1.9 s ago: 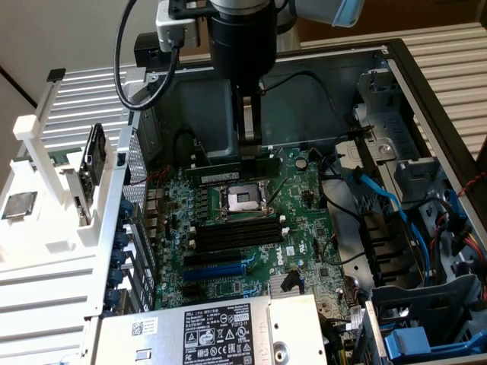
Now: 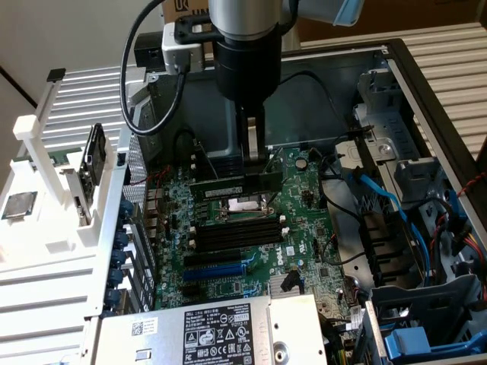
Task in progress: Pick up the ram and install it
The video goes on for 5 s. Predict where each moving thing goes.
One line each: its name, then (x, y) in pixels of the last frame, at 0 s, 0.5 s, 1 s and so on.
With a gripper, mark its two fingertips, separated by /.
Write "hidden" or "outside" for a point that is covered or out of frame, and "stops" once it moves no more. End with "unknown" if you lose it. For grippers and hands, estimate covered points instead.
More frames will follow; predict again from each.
green RAM stick: (237, 186) (237, 193) (238, 200) (238, 207) (239, 213) (239, 216) (239, 219) (238, 220) stops
black two-finger gripper: (253, 185)/(253, 181) (254, 191)/(253, 188) (254, 198)/(254, 195) (255, 206)/(254, 202) (256, 211)/(255, 207) (256, 214)/(255, 210) (255, 217)/(255, 213) (255, 219)/(254, 215) stops

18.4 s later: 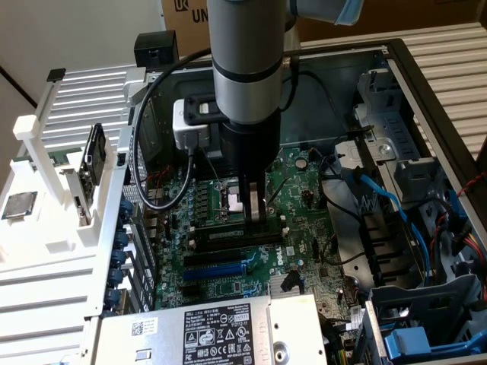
black two-finger gripper: (255, 230)/(254, 227) (255, 231)/(254, 227) (255, 231)/(254, 228) (255, 232)/(254, 228) (255, 232)/(254, 229) (255, 233)/(254, 229) (255, 236)/(254, 226) (255, 237)/(253, 223) (255, 236)/(253, 222) (252, 234)/(250, 219) (249, 231)/(247, 216)

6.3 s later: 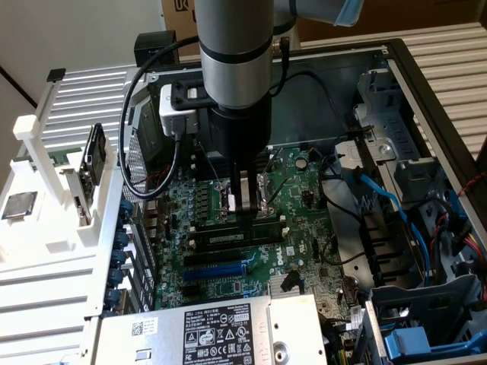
black two-finger gripper: (247, 227)/(244, 213) (246, 226)/(244, 214) (245, 221)/(245, 218) (245, 221)/(245, 218) (244, 222)/(244, 219) (242, 223)/(242, 220) (242, 224)/(242, 221) stops

